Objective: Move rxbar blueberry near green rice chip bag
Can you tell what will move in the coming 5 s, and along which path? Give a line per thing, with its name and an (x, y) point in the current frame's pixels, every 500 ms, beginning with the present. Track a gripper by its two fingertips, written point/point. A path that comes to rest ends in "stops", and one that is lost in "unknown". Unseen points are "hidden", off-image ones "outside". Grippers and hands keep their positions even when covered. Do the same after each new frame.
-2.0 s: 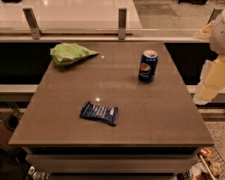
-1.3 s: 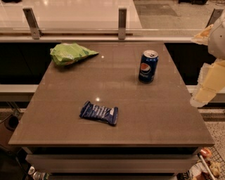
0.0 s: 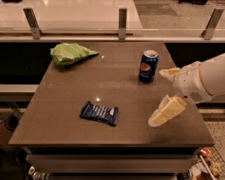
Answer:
blue rxbar blueberry bar: (99, 113) (99, 113) (99, 113) (99, 113) (99, 113) (99, 113) (99, 113) (98, 113) (96, 114) (93, 114) (92, 114)
robot gripper with yellow fingers: (150, 124)/(159, 72) (130, 128)/(142, 79) (122, 130)/(136, 82) (120, 132)/(133, 84) (114, 137)/(128, 89) (104, 141)/(120, 92) (96, 142)/(113, 93) (91, 141)/(107, 97) (90, 135)/(101, 104) (89, 126)/(97, 107) (90, 123)/(96, 107)

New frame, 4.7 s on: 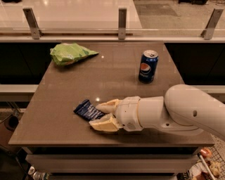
blue rxbar blueberry bar: (92, 114) (92, 114) (96, 101) (102, 82) (103, 63) (102, 52) (101, 50) (100, 51) (99, 52) (97, 54) (97, 54)
robot gripper with yellow fingers: (90, 123)/(96, 107) (90, 123)/(96, 107) (94, 110)/(100, 95) (99, 90)/(106, 76) (99, 71)/(107, 57) (97, 59)/(106, 48) (96, 56)/(105, 45) (95, 57)/(104, 46) (93, 58)/(102, 48) (91, 59)/(100, 50) (90, 59)/(100, 51)

